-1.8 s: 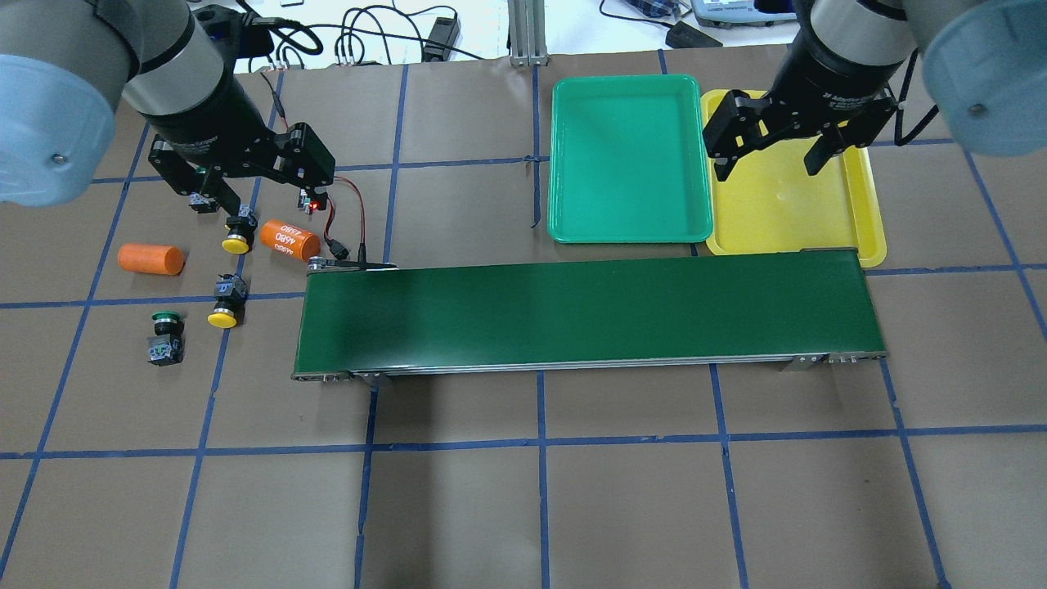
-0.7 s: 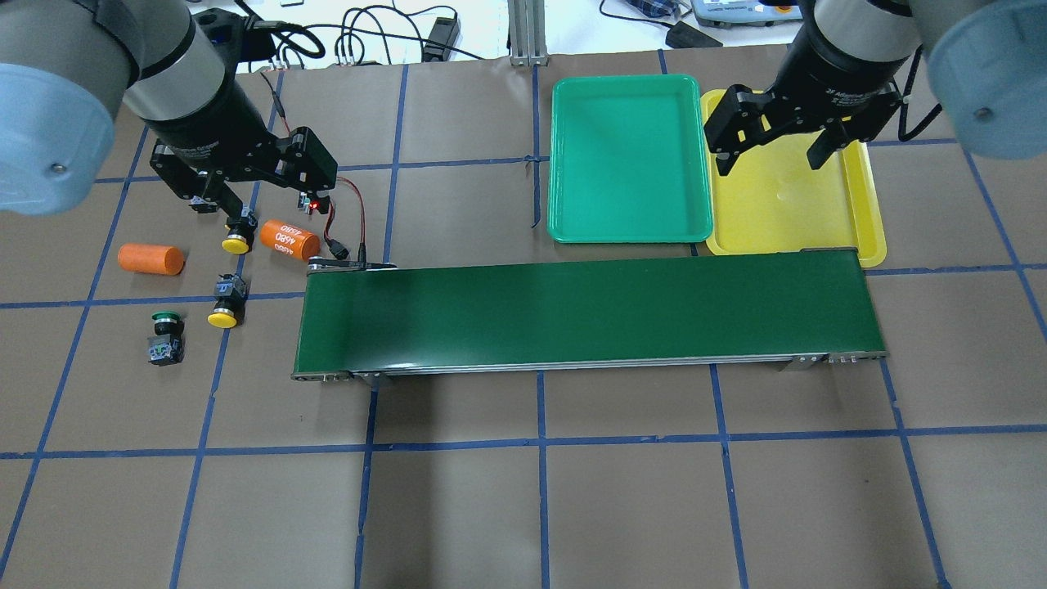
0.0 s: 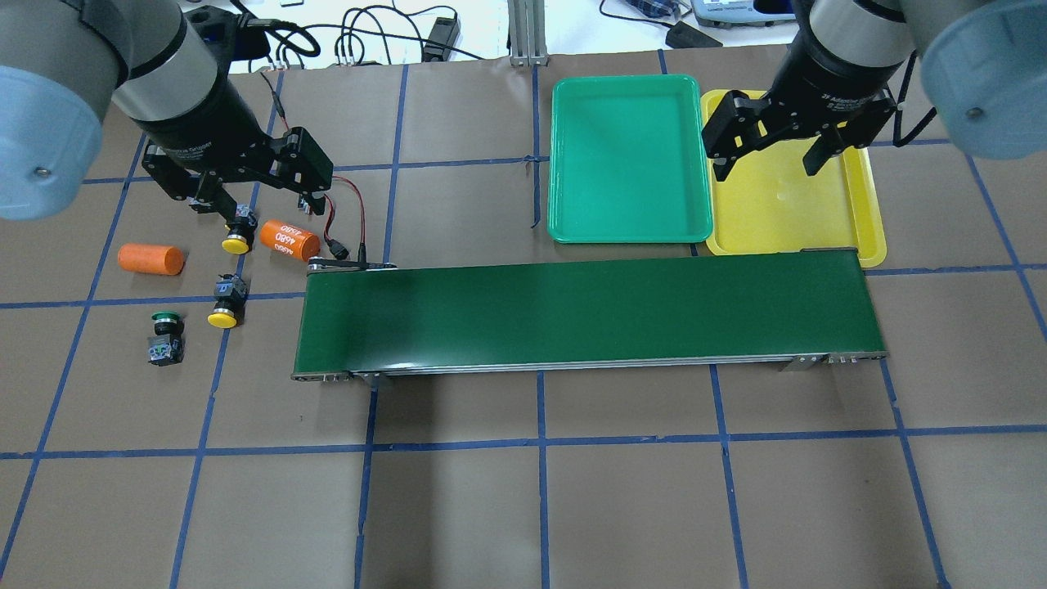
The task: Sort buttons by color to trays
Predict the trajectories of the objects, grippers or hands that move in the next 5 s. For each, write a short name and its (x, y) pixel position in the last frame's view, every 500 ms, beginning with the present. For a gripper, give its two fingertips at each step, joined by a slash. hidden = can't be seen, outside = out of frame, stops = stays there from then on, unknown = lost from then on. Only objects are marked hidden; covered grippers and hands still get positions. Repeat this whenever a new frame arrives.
robot's left gripper: (238, 214)/(319, 208) (233, 218)/(315, 212) (231, 222)/(314, 217) (193, 222)/(274, 212) (132, 218)/(207, 206) (117, 211)/(181, 209) (109, 220)/(164, 227) (113, 228)/(165, 236) (111, 238)/(162, 246) stops

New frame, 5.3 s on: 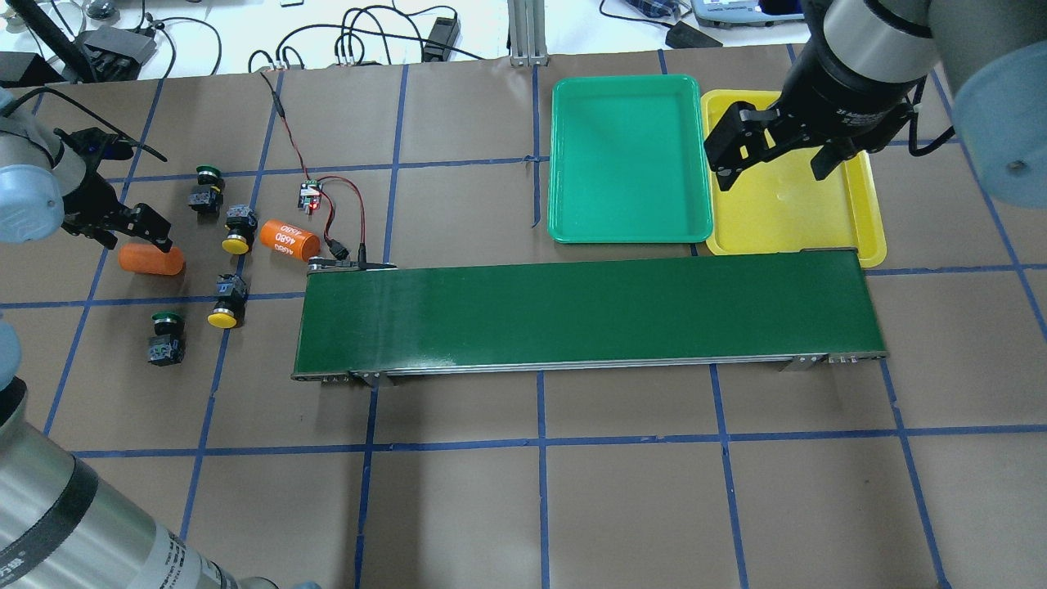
plain orange cylinder: (150, 259) (151, 259) (151, 259) (150, 238) (192, 231) (281, 262) (329, 287) (336, 294) (339, 303) (350, 306) (364, 306)
robot's left gripper: (119, 247)/(169, 250) (125, 253)/(174, 255) (131, 256)/(177, 258) (119, 232)/(169, 232) (188, 214)/(244, 210) (264, 260)/(322, 252) (305, 289)/(362, 284) (311, 293)/(366, 289) (310, 304)/(370, 300) (293, 276)/(357, 273) (245, 204)/(311, 201)

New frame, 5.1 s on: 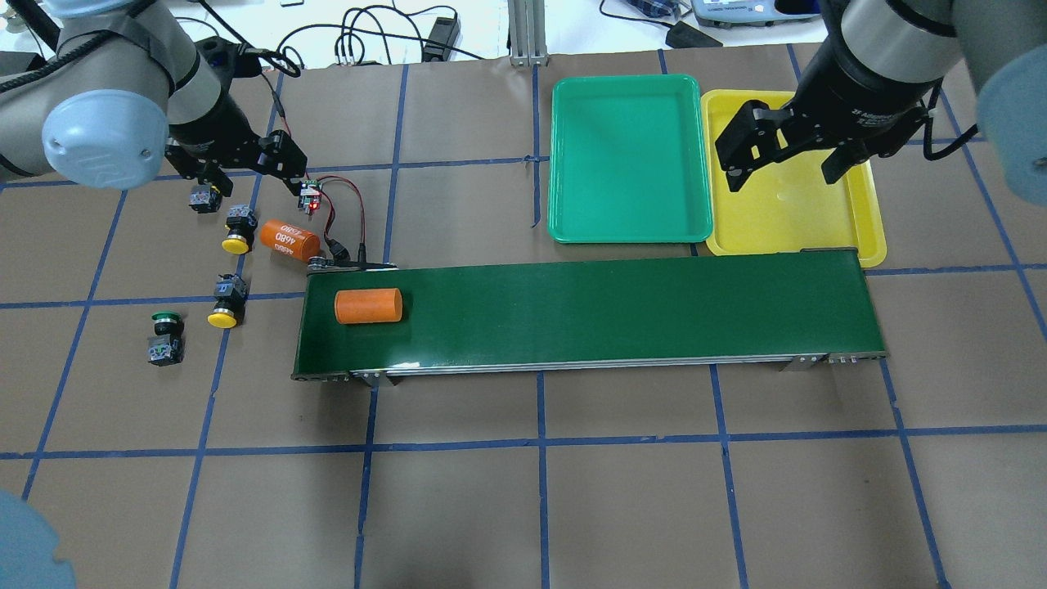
plain orange cylinder: (368, 306) (381, 304) (395, 304) (410, 304) (424, 304) (438, 304) (453, 303) (468, 303) (480, 302) (496, 301) (513, 301)
orange cylinder with white numbers: (290, 240) (290, 240) (290, 240) (290, 240) (290, 240) (290, 241) (290, 242) (288, 240) (282, 226) (285, 238) (300, 268)
robot's left gripper: (236, 194)/(299, 193) (241, 183)/(295, 188) (261, 198)/(311, 204) (270, 215)/(319, 222) (270, 222)/(318, 230) (272, 228)/(320, 236) (272, 236)/(319, 244) (271, 239)/(317, 246) (264, 221)/(309, 229) (250, 212)/(303, 215) (280, 280)/(339, 276)

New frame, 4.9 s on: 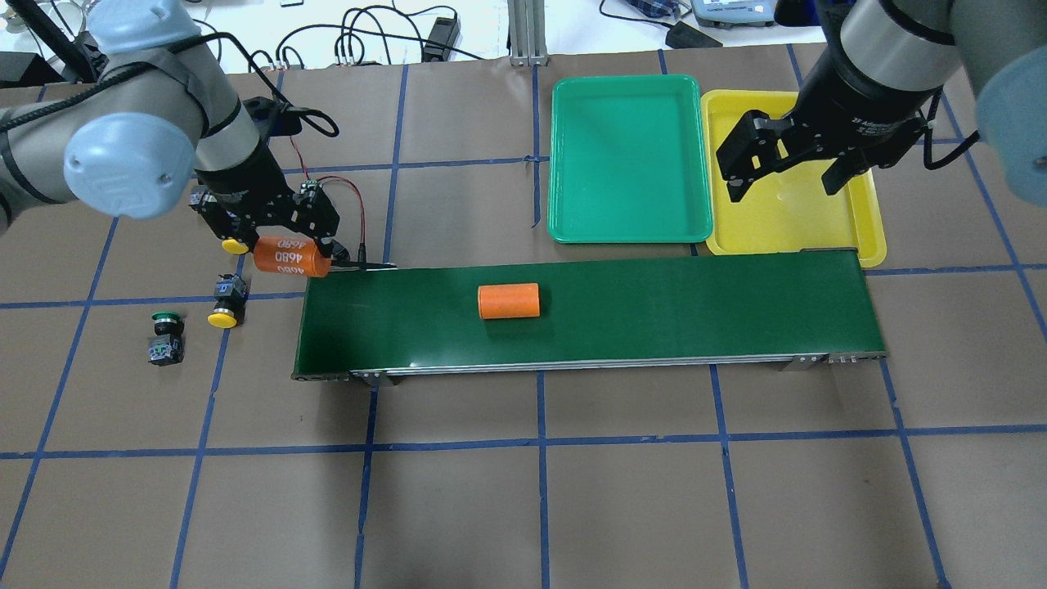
plain orange cylinder: (509, 301) (524, 300) (539, 299) (554, 299) (565, 299) (576, 298) (600, 298) (614, 296) (627, 296) (645, 296) (659, 294)
orange cylinder with white numbers: (291, 257) (321, 297) (329, 308) (336, 313) (348, 309) (360, 304) (382, 306) (398, 304) (410, 304) (428, 304) (442, 303)
robot's left gripper: (267, 254)/(326, 253) (300, 301)/(356, 296) (304, 306)/(360, 301) (304, 303)/(364, 297) (274, 258)/(342, 250) (195, 245)/(278, 240) (126, 238)/(208, 238) (117, 255)/(187, 252) (165, 281)/(226, 275) (187, 290)/(243, 283) (213, 297)/(246, 292)
robot's right gripper: (735, 192)/(822, 187) (736, 190)/(823, 184) (740, 184)/(828, 178) (746, 177)/(838, 177) (767, 166)/(862, 185) (744, 175)/(834, 199) (712, 191)/(801, 206) (714, 207)/(802, 214) (723, 204)/(812, 211) (722, 208)/(810, 216) (724, 216)/(814, 224)

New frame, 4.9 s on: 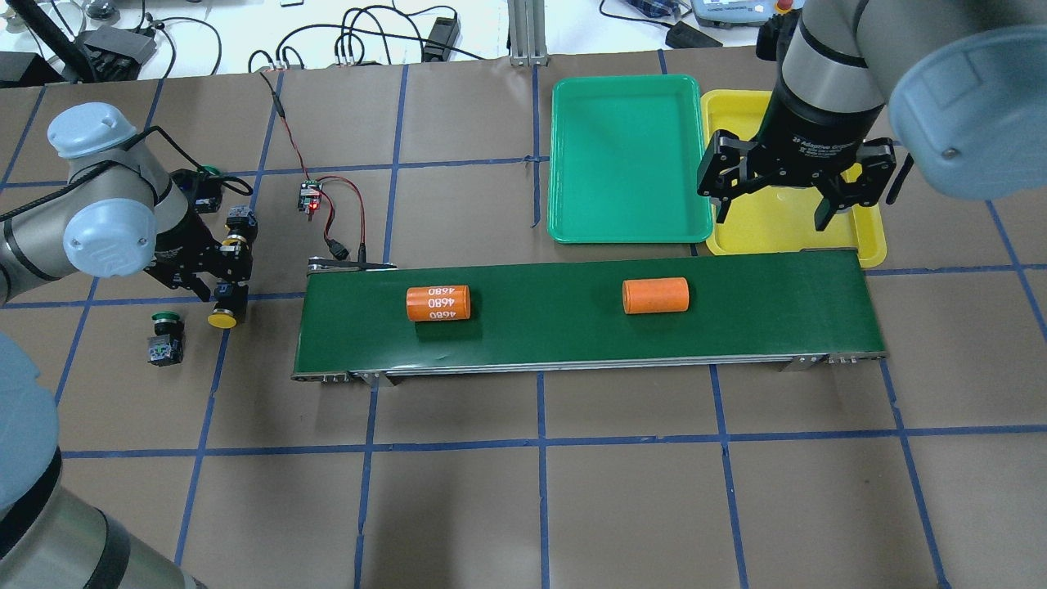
plain orange cylinder: (656, 294) (668, 294) (677, 294) (696, 293) (711, 293) (720, 292) (733, 291) (752, 290) (766, 290) (781, 290) (795, 288)
orange cylinder with white numbers: (438, 303) (450, 303) (459, 301) (477, 301) (492, 301) (501, 301) (514, 301) (533, 300) (547, 299) (561, 299) (574, 298)
yellow push button: (226, 301) (224, 289) (220, 270) (297, 285) (315, 302) (323, 308) (335, 310) (353, 308) (367, 308) (381, 308) (394, 306)
robot's left gripper: (201, 296)/(249, 290) (217, 285)/(237, 282) (232, 255)/(254, 252) (295, 279)/(317, 278) (310, 296)/(331, 296) (307, 302)/(336, 301) (272, 265)/(334, 262) (228, 197)/(290, 193) (217, 199)/(272, 196) (225, 209)/(277, 207) (215, 205)/(268, 204)

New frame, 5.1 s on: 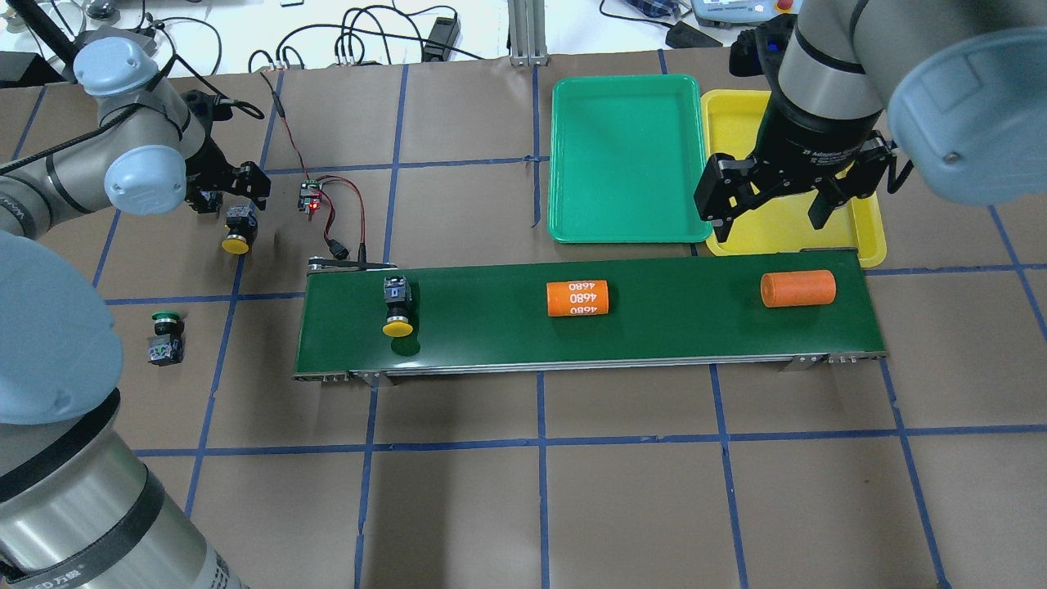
plain orange cylinder: (798, 288) (812, 287) (827, 287) (841, 286) (856, 286) (872, 285) (888, 289) stops
orange cylinder with white numbers: (578, 298) (592, 297) (606, 297) (620, 296) (634, 296) (647, 294) (659, 294) (677, 293) (693, 293) (707, 293) (718, 291)
yellow push button: (398, 306) (411, 306) (425, 306) (438, 305) (452, 304) (466, 304) (477, 304) (495, 303) (510, 303) (524, 303) (535, 303)
yellow push button: (239, 229) (241, 228) (242, 228) (245, 226) (248, 218) (252, 209) (263, 219) (298, 273) (324, 289) (334, 296) (345, 294)
robot's left gripper: (210, 208)/(263, 206) (214, 222)/(266, 219) (226, 228)/(262, 225) (233, 225)/(256, 224) (236, 221)/(259, 219) (245, 205)/(269, 204) (260, 225)/(285, 224) (290, 276)/(316, 276) (315, 283)/(341, 284) (309, 286)/(346, 287) (273, 252)/(332, 252)

